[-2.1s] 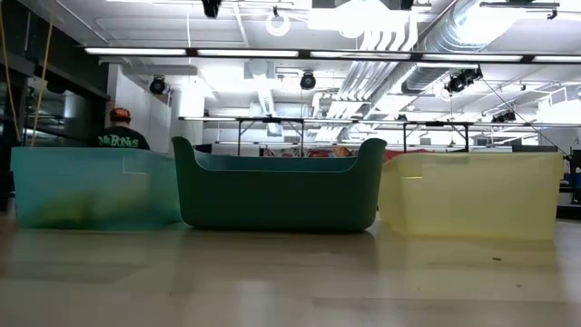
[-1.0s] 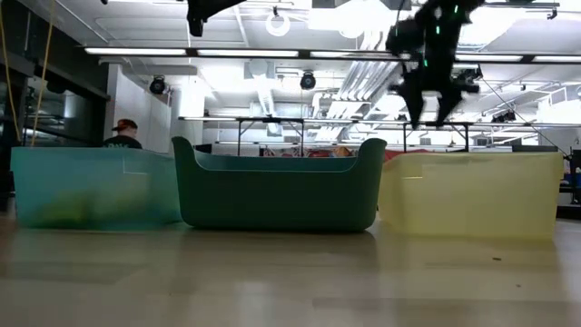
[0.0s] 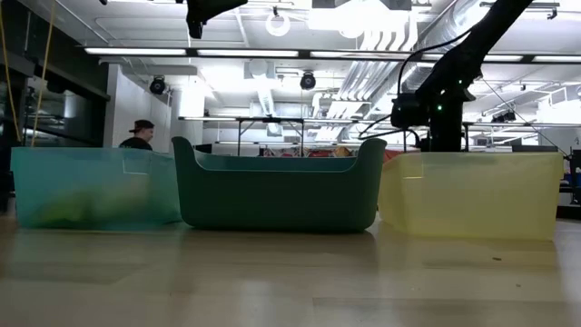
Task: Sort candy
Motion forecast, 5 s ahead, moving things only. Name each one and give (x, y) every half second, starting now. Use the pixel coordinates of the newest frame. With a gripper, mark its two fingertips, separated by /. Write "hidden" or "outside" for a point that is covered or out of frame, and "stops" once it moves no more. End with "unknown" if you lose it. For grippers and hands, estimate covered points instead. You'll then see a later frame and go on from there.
yellow candy packet: hidden (413, 141) (377, 42) hidden hidden hidden hidden hidden (201, 15) (176, 80) (159, 146)
robot's left gripper: outside outside outside outside outside outside outside outside outside (172, 85)/(172, 85) (135, 128)/(133, 118)
robot's right gripper: (436, 199)/(451, 198) (419, 136)/(419, 136) (385, 46)/(385, 46) outside outside outside outside outside outside outside outside

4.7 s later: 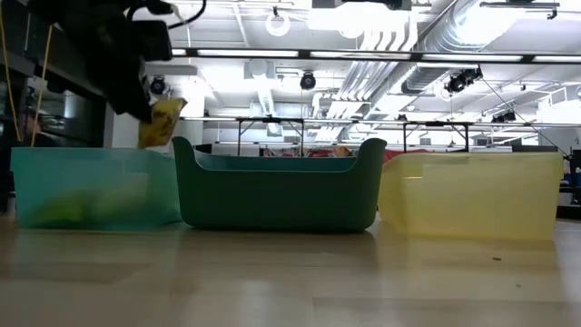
yellow candy packet: (160, 124) (159, 161) stops
red candy packet: hidden hidden hidden hidden hidden hidden hidden hidden (146, 145) (216, 56) hidden
robot's left gripper: (152, 124)/(152, 123) (152, 108)/(148, 85) (138, 115)/(147, 110) (97, 167)/(108, 169) (100, 171)/(111, 174) (100, 171)/(111, 174) (96, 175)/(109, 179) (85, 193)/(91, 200) (122, 171)/(122, 171) (223, 23)/(223, 23) outside
robot's right gripper: outside outside outside/(343, 1) outside/(343, 2) outside/(343, 2) outside/(343, 2) outside/(343, 2) outside/(343, 2) outside/(343, 3) outside outside

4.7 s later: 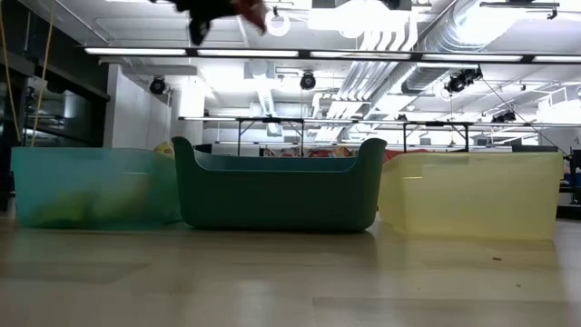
red candy packet: (251, 11) hidden hidden hidden hidden (436, 89) (463, 216) stops
robot's left gripper: (250, 10)/(250, 10) outside outside (265, 21)/(265, 10) (228, 37)/(228, 20) (223, 47)/(225, 31) (223, 49)/(225, 33) (223, 48)/(226, 32) (224, 47)/(227, 31) (226, 45)/(228, 28) (228, 41)/(230, 24)
robot's right gripper: outside outside outside outside outside (464, 68)/(464, 69) (450, 55)/(445, 85) (445, 111)/(466, 113) (467, 182)/(494, 181) (475, 203)/(494, 201) (452, 146)/(452, 146)

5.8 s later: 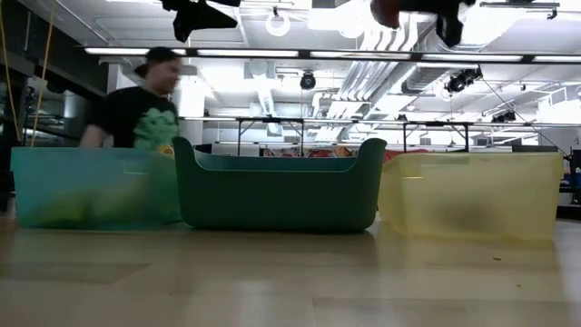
red candy packet: (386, 11) (436, 47) (483, 202) stops
red candy packet: hidden hidden hidden hidden hidden hidden hidden hidden (212, 103) (217, 42) (244, 4)
robot's left gripper: (236, 25)/(239, 6) (237, 25)/(239, 6) (238, 22)/(241, 3) (238, 22)/(241, 4) (237, 23)/(241, 3) (186, 122)/(199, 114) (166, 194)/(178, 194) (175, 210)/(184, 211) (198, 158)/(198, 158) (216, 45)/(216, 45) (253, 6)/(253, 6)
robot's right gripper: (395, 8)/(395, 8) (458, 47)/(458, 47) (457, 137)/(457, 147) outside/(364, 20) outside/(334, 3) outside/(339, 19) outside/(339, 23) outside/(339, 23) outside/(339, 23) outside/(330, 2) outside

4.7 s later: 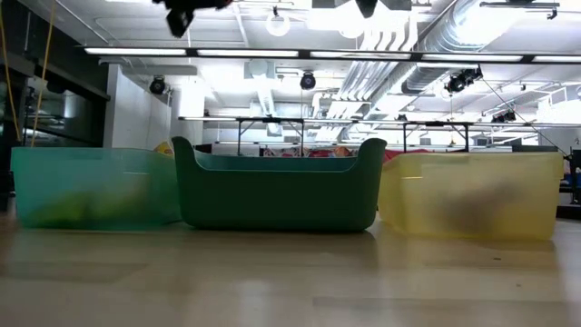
red candy packet: (221, 1) (260, 6) (267, 5) (271, 7) (325, 16) (408, 80) (440, 119) (449, 110) (472, 164) (483, 205) (483, 205)
robot's left gripper: (226, 4)/(226, 4) (262, 24)/(262, 24) (272, 22)/(272, 22) (272, 23)/(272, 23) (230, 41)/(230, 32) (213, 29)/(216, 11) (214, 32)/(217, 13) stops
robot's right gripper: outside outside outside/(281, 27) (276, 9)/(276, 11) (322, 11)/(322, 11) (409, 81)/(409, 81) (435, 133)/(437, 136) (441, 88)/(445, 113) (431, 130)/(443, 149) (446, 141)/(465, 138) (474, 192)/(499, 190)

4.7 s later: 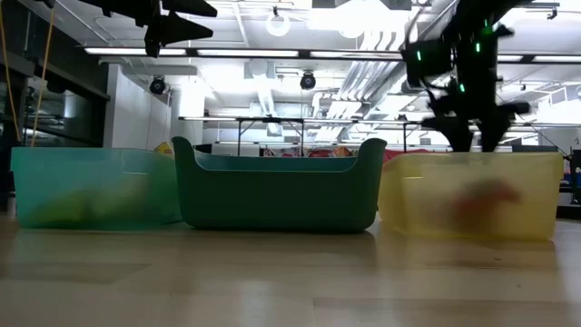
red candy packet: hidden hidden hidden (409, 106) (417, 107) (430, 109) (433, 170) (432, 209) stops
robot's left gripper: (213, 33)/(217, 16) (213, 33)/(217, 16) (213, 33)/(217, 16) (207, 16)/outside (206, 17)/(212, 2) (206, 18)/(211, 2) (202, 2)/outside outside (204, 24)/outside (147, 142)/(162, 138) (128, 182)/(143, 185)
robot's right gripper: (464, 166)/(485, 161) (479, 202)/(505, 202) (501, 216)/(515, 216) (442, 146)/(443, 146) (412, 78)/(412, 80) (436, 95)/(436, 98) (442, 84)/(441, 112) outside/(347, 12) outside/(316, 18) (338, 13)/(348, 39) (380, 38)/(387, 56)

